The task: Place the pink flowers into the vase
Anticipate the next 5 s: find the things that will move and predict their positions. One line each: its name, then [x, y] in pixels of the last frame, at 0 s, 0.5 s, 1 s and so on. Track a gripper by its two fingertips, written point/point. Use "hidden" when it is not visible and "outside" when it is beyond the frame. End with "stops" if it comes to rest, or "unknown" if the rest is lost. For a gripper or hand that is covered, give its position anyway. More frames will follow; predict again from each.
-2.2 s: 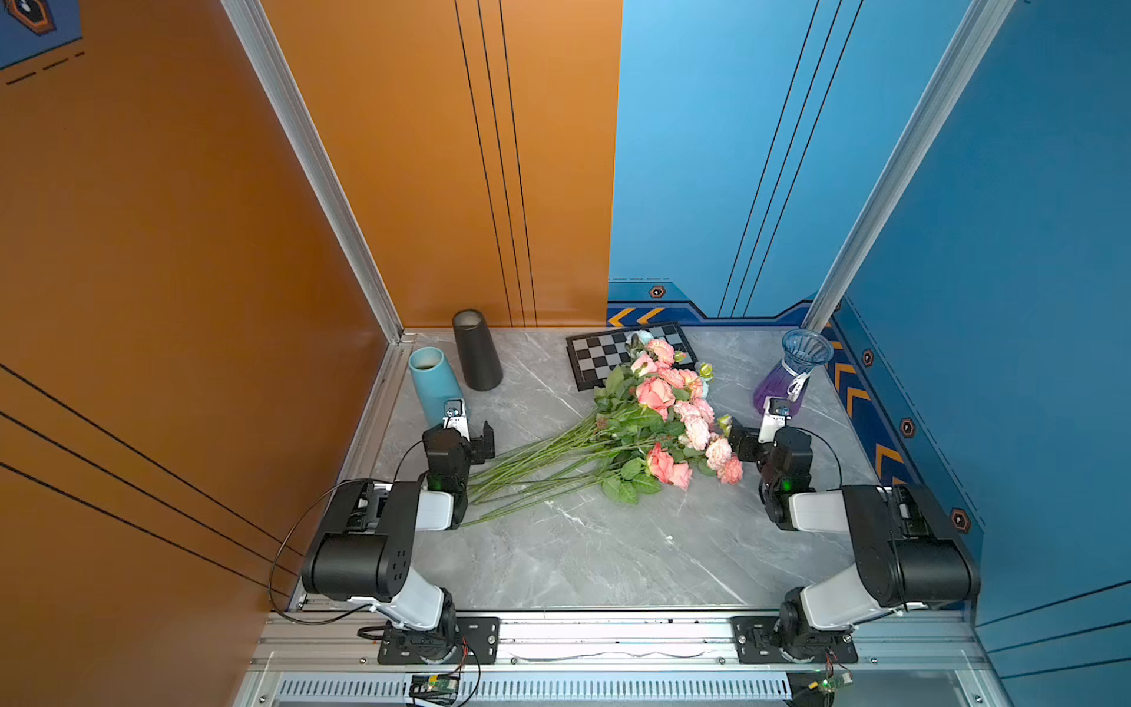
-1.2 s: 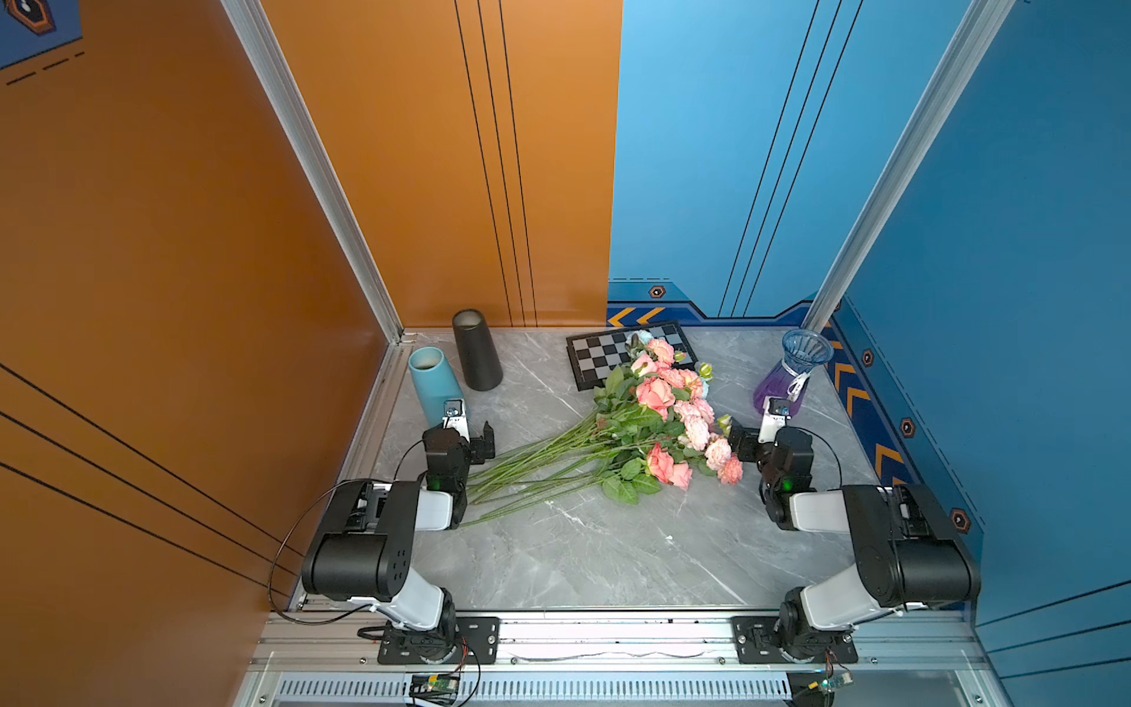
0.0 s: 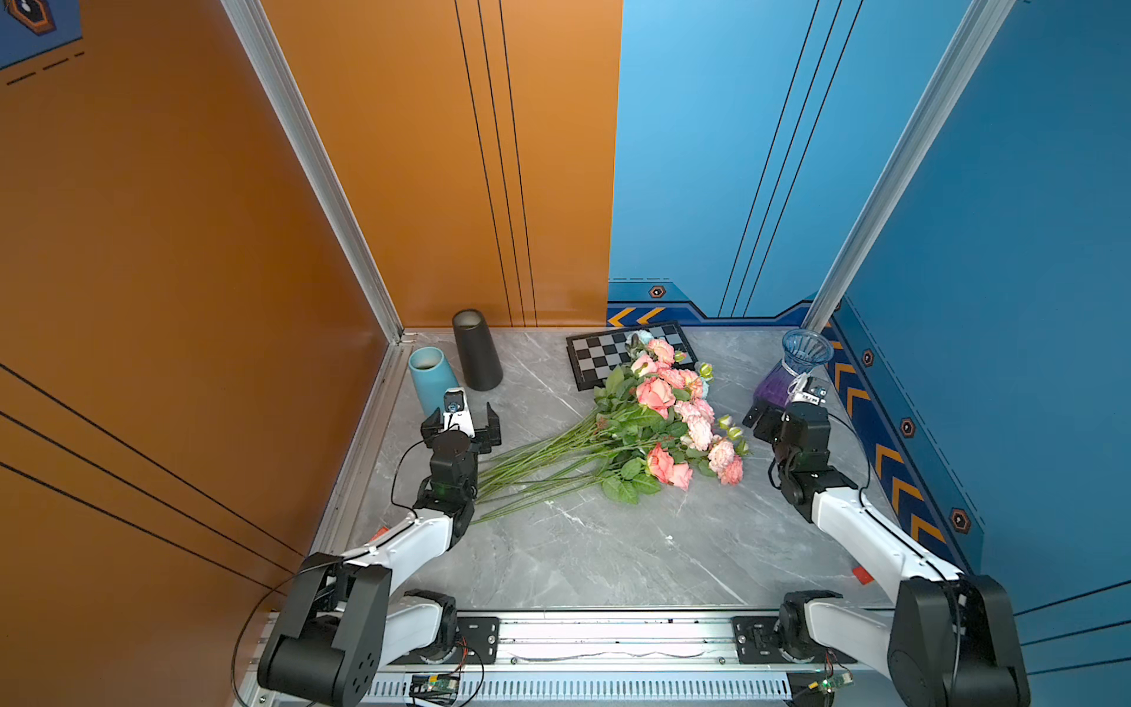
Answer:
pale pink peony stem with bud: [647, 442] [647, 442] [647, 442] [647, 442] [647, 442] [647, 442] [647, 442] [649, 436] [651, 415] [648, 398] [644, 395]
robot's left gripper: [440, 410]/[488, 406] [489, 375]/[530, 373] [538, 379]/[581, 403] [545, 419]/[579, 452] [569, 453]/[600, 490] [582, 443]/[602, 470] [592, 439]/[604, 459] [597, 442]/[602, 450] [606, 431]/[607, 433] stops
robot's right gripper: [756, 399]/[800, 416] [728, 384]/[770, 399] [679, 407]/[722, 411] [663, 421]/[706, 423] [673, 418]/[714, 425] [694, 411]/[732, 423] [696, 413]/[734, 426] [697, 416]/[734, 430] [698, 416]/[734, 431] [696, 417]/[731, 433] [653, 480]/[692, 492]

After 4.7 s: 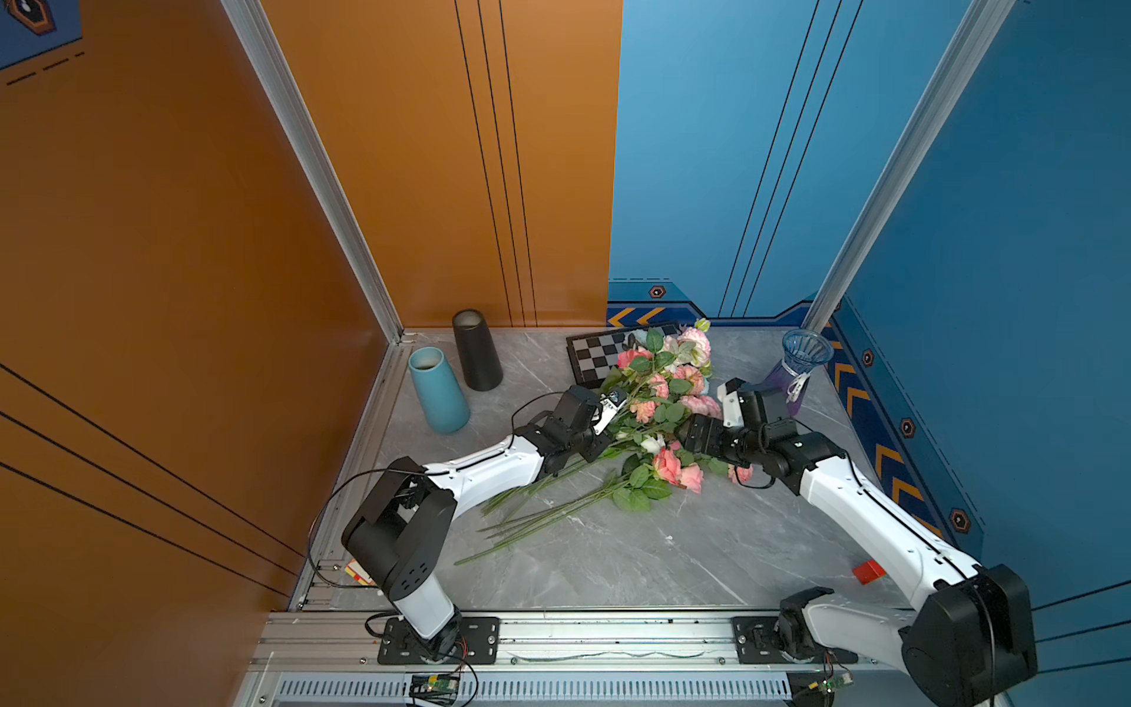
pale pink peony stem with bud: [645, 394] [644, 396] [642, 398] [644, 402] [647, 402] [648, 397] [649, 394] [645, 394] [642, 394] [647, 387] [681, 353]
robot's left gripper: [601, 423]/[603, 425] [597, 427]/[599, 429] [593, 430]/[595, 432] [599, 430]/[602, 432] [604, 432]/[608, 435] [616, 434]/[619, 437] [618, 434]/[621, 436] [618, 432]/[621, 434] [617, 429]/[621, 433] [602, 411]/[624, 431] [584, 396]/[620, 423]
robot's right gripper: [676, 432]/[713, 444] [639, 488]/[677, 501] [628, 460]/[664, 478] [643, 424]/[677, 445] [660, 409]/[697, 427] [641, 404]/[672, 419] [628, 409]/[651, 420] [628, 410]/[643, 417] [631, 409]/[635, 411] [634, 408]/[637, 410] [659, 385]/[662, 387]

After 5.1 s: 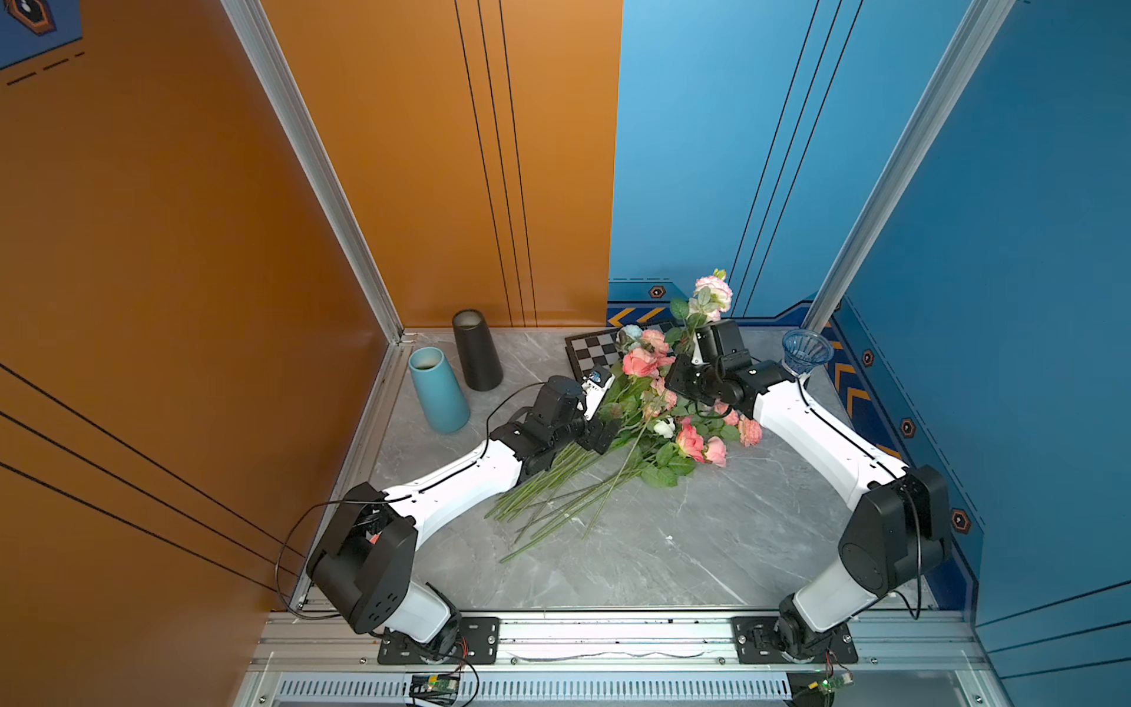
pale pink peony stem with bud: [687, 346] [783, 268] [879, 189] [963, 134] [998, 120] [975, 159] [918, 198] [860, 238] [848, 246] stops
robot's left gripper: [583, 394]/[620, 421] [594, 372]/[632, 402] [608, 366]/[644, 402] [613, 369]/[647, 406] stops
robot's right gripper: [666, 379]/[670, 380] [768, 284]/[772, 285] [860, 215]/[865, 217] [903, 199]/[909, 201] [939, 188]/[945, 191] [933, 218]/[939, 220] [865, 275]/[869, 277] [836, 295]/[841, 297] stops

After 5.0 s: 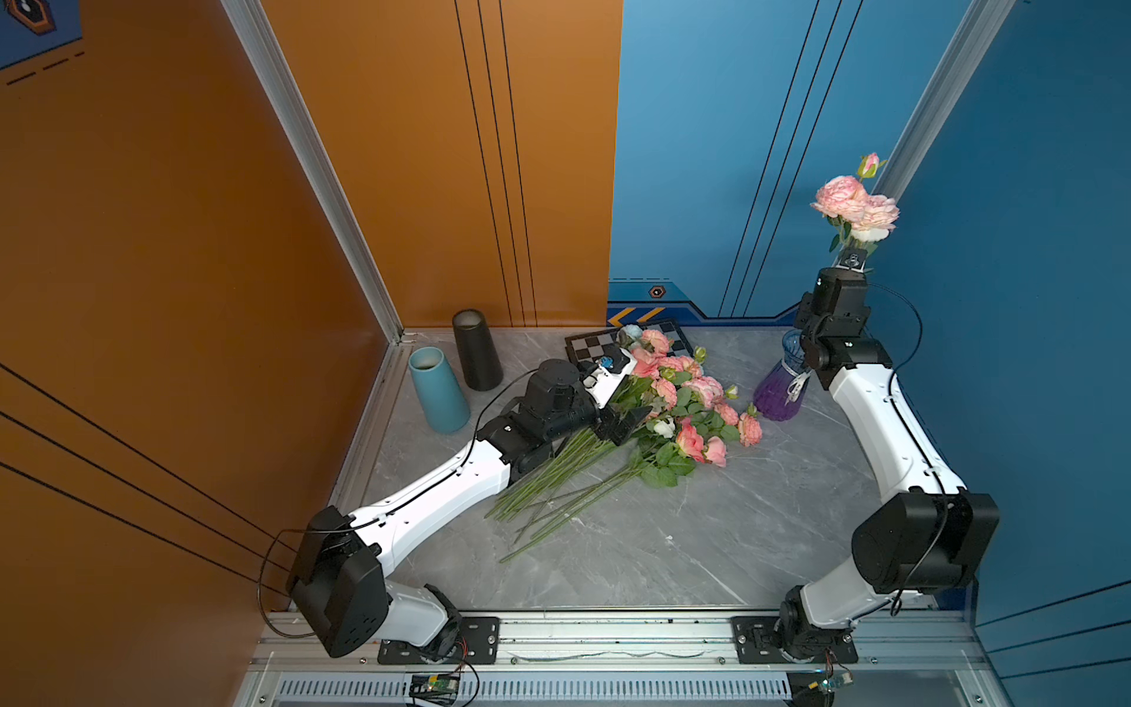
pale pink peony stem with bud: [843, 244] [819, 239] [824, 239] [835, 239] stops
robot's left gripper: [617, 373]/[651, 409] [617, 373]/[651, 409] [616, 370]/[650, 407] [613, 373]/[647, 411] [597, 370]/[634, 401] [566, 411]/[606, 428] [567, 449]/[606, 464] [562, 433]/[594, 443] [559, 429]/[581, 435] [563, 430]/[580, 434] [566, 435]/[581, 438]
robot's right gripper: [830, 300]/[842, 302] [826, 300]/[845, 304] [818, 308]/[849, 314] [811, 305]/[861, 316] [786, 305]/[843, 314] [709, 330]/[760, 328] [669, 374]/[714, 367] [667, 391]/[711, 384] stops

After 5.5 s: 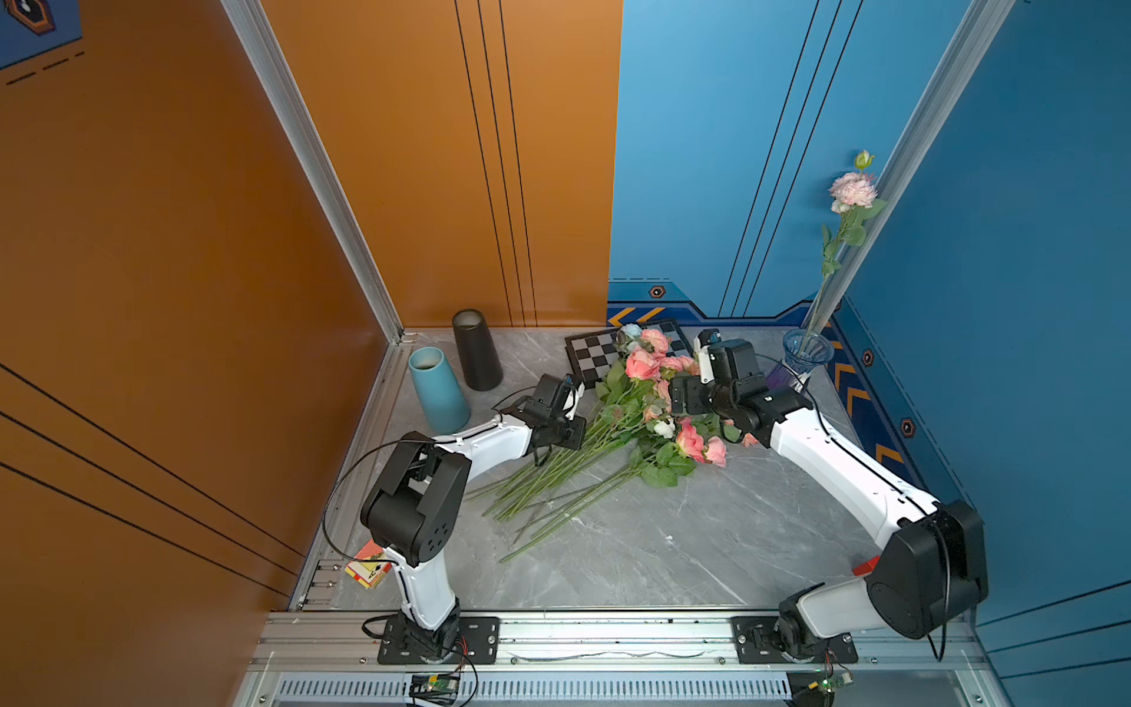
coral pink rose stem: [604, 408] [604, 408] [601, 407] [601, 407] [601, 407] [601, 407] [601, 407] [601, 407] [594, 395] [595, 358] [590, 302]
pale blue flower stem: [604, 380] [601, 373] [599, 345] [577, 364] stops
robot's left gripper: [578, 430]/[583, 432] [581, 414]/[583, 415] [575, 393]/[577, 394] [552, 412]/[555, 413] [538, 431]/[542, 432] [524, 419]/[556, 429] [562, 414]/[589, 428] [581, 418]/[597, 428] [587, 412]/[589, 413] [583, 386]/[584, 387] [581, 335]/[584, 336]
robot's right gripper: [670, 389]/[713, 384] [670, 389]/[713, 385] [666, 385]/[710, 382] [664, 383]/[707, 380] [665, 382]/[707, 379] [667, 380]/[710, 378] [670, 380]/[712, 379] [673, 380]/[715, 381] [675, 380]/[717, 381] [664, 384]/[705, 385] [612, 389]/[649, 385]

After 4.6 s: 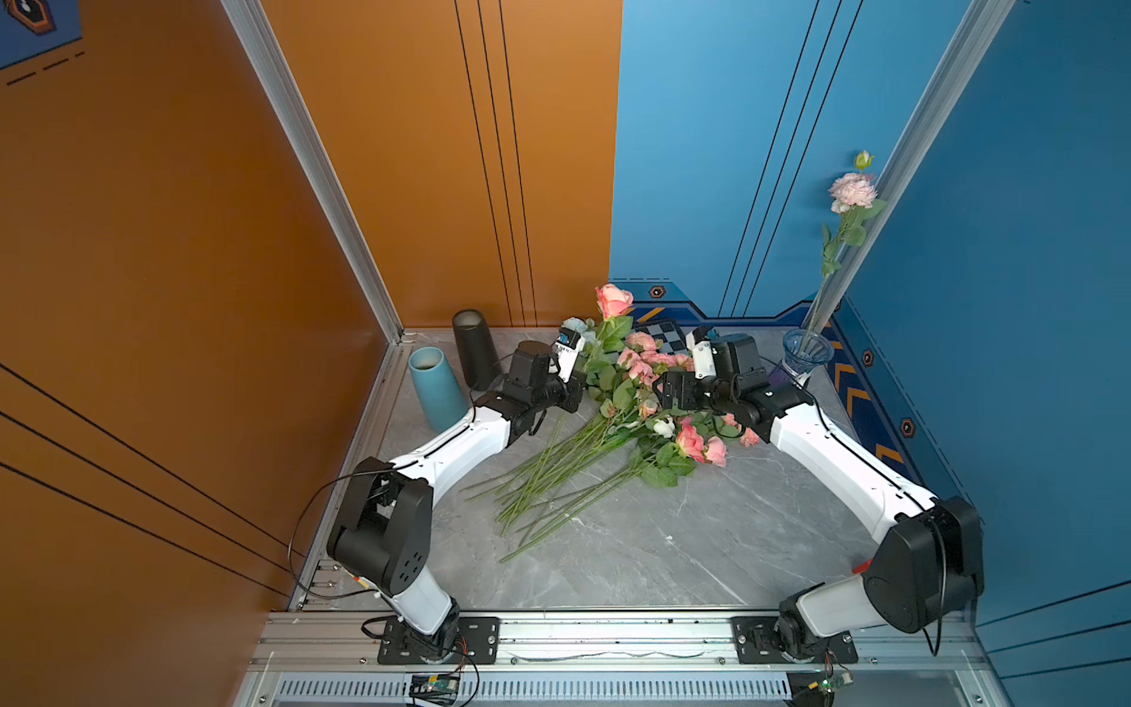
coral pink rose stem: [596, 350] [588, 290] [586, 274] [585, 269] [626, 241] [695, 198] [802, 140] [824, 137] [843, 154] [867, 151] [882, 147]
robot's left gripper: [583, 376]/[585, 377] [581, 327]/[584, 328] [589, 312]/[592, 312] [590, 311]/[592, 311] [578, 310]/[590, 310] [564, 307]/[604, 310] [583, 310]/[623, 324] [592, 318]/[630, 335] [598, 321]/[636, 340] stops
robot's right gripper: [654, 386]/[693, 386] [604, 388]/[639, 383] [582, 371]/[611, 367] [588, 361]/[594, 360] [597, 356]/[599, 356] [663, 317]/[665, 317] [773, 255]/[776, 255] [807, 239]/[810, 239] [826, 263]/[829, 263] [835, 268]/[838, 268] [855, 246]/[858, 247]

